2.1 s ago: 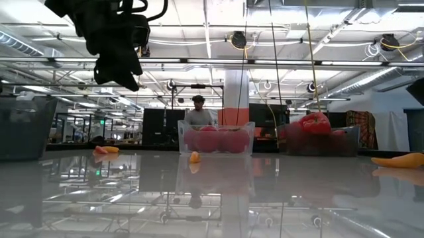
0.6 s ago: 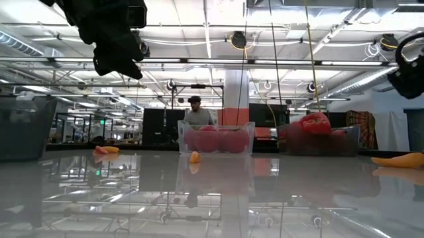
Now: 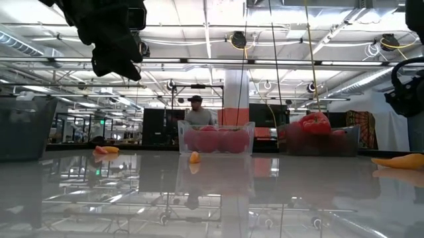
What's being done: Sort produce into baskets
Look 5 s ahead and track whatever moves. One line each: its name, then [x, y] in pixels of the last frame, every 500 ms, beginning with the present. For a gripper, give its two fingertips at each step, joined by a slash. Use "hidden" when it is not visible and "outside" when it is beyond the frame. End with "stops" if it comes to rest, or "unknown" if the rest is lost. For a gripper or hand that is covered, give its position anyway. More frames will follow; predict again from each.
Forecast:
small red pepper: hidden hidden [245, 31] [40, 48] hidden hidden hidden hidden hidden hidden hidden
small red pepper: [101, 151] [101, 151] [101, 151] [101, 151] [101, 151] [101, 151] [101, 151] [101, 151] [101, 151] [99, 151] [75, 120]
robot's left gripper: [138, 79]/[139, 62] [123, 93]/[119, 81] [127, 95]/[122, 89] [99, 81]/[90, 74] [100, 81]/[91, 74] [100, 81]/[91, 74] [100, 81]/[90, 74] [106, 117]/[95, 115] [110, 143]/[95, 146] [103, 153]/[91, 155] [98, 147]/[97, 147]
robot's right gripper: outside outside [243, 30]/[244, 31] [19, 50]/[19, 50] outside outside [50, 30]/[70, 57] outside outside outside outside

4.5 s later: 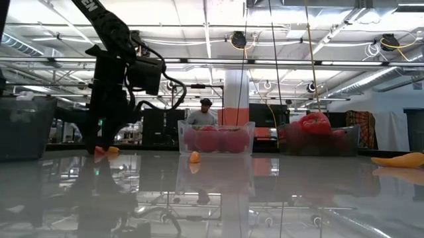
small red pepper: [99, 151] [75, 120] [50, 89] [30, 64] hidden hidden hidden hidden hidden hidden hidden
long yellow pepper: [401, 161] [401, 161] [401, 161] [401, 161] [401, 161] [401, 161] [401, 161] [401, 161] [401, 161] [392, 157] [329, 136]
robot's left gripper: [103, 153]/[91, 155] [98, 147]/[97, 147] [98, 87]/[97, 86] [19, 72]/[18, 71] outside outside [14, 50]/outside [30, 47]/[4, 11] [46, 53]/[33, 21] [48, 54]/[35, 22] [53, 55]/[38, 25]
robot's right gripper: outside outside outside outside outside outside outside/[348, 9] [387, 111]/[393, 111] [383, 158]/[389, 158] [394, 171]/[397, 171] [311, 129]/[312, 130]

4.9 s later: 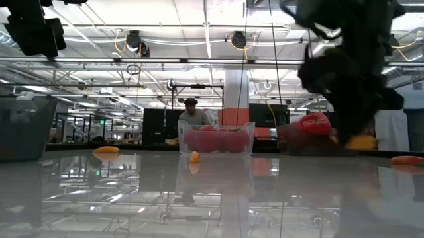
long yellow pepper: [354, 141] [228, 116] [102, 90] [2, 83] [7, 150] stops
small red pepper: [407, 160] [407, 160] [407, 160] [407, 160] [407, 160] [407, 160] [407, 160] [407, 160] [407, 160] [396, 153] [368, 133]
robot's left gripper: [52, 55]/[38, 25] [46, 68]/[24, 45] [14, 87]/outside [24, 76]/[3, 65] [33, 74]/[12, 63] [61, 60]/[44, 48] [72, 68]/[61, 57] [93, 80]/[93, 72] [106, 86]/[110, 78] stops
robot's right gripper: [344, 147]/[344, 148] [191, 44]/[192, 45] [25, 24]/[27, 25] outside/[15, 58] [65, 36]/[90, 54] [227, 56]/[241, 60] [343, 105]/[344, 104] [415, 133]/[401, 131] outside/[409, 154] outside [409, 151]/[408, 151]

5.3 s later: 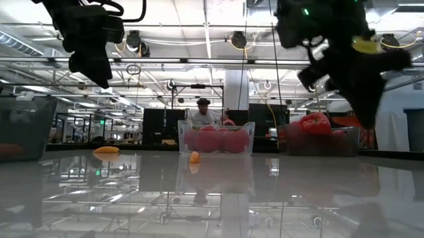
small red pepper: [351, 122] [231, 80] [111, 37] [68, 64] [44, 108] [20, 152] stops
small yellow pepper: [107, 150] [107, 150] [107, 150] [107, 150] [107, 150] [107, 150] [107, 150] [107, 150] [108, 145] [74, 78] [39, 37]
robot's left gripper: [107, 88]/[110, 79] [100, 89]/[96, 82] [92, 100]/[89, 97] [100, 108]/[100, 105] [102, 113]/[102, 109] [102, 114]/[102, 110] [112, 137]/[112, 138] [109, 152]/[109, 154] [110, 148]/[111, 148] [101, 86]/[100, 84] [45, 30]/[43, 27]
robot's right gripper: [371, 129]/[371, 129] [268, 78]/[268, 78] [131, 53]/[131, 53] [5, 30]/[5, 30] [13, 36]/[30, 49] [16, 25]/[41, 48] outside/[93, 7] outside outside outside outside

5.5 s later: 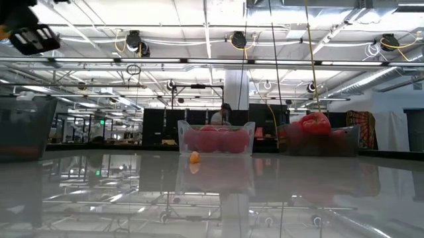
robot's left gripper: outside outside outside outside outside outside [28, 38]/[5, 15] [41, 37]/[19, 19] [38, 41]/[14, 25] stops
robot's right gripper: outside outside outside outside outside outside [230, 62]/[230, 62] [30, 40]/[30, 40] outside outside [62, 55]/[80, 73]

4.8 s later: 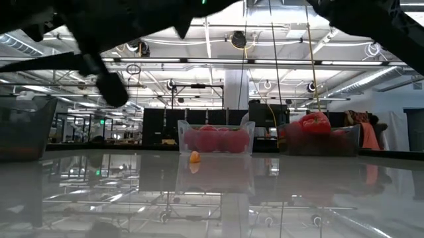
robot's left gripper: [38, 40]/[15, 24] [39, 40]/[17, 23] [46, 43]/[28, 28] [46, 44]/[29, 28] [45, 44]/[28, 29] [47, 45]/[28, 31] [52, 47]/[33, 35] [52, 47]/[34, 35] [51, 47]/[33, 35] [55, 42]/[35, 29] outside
robot's right gripper: outside [163, 102]/[181, 107] [181, 136]/[211, 137] [183, 158]/[205, 158] [196, 162]/[199, 161] [136, 117]/[138, 117] outside outside outside/[9, 56] outside/[60, 23] outside

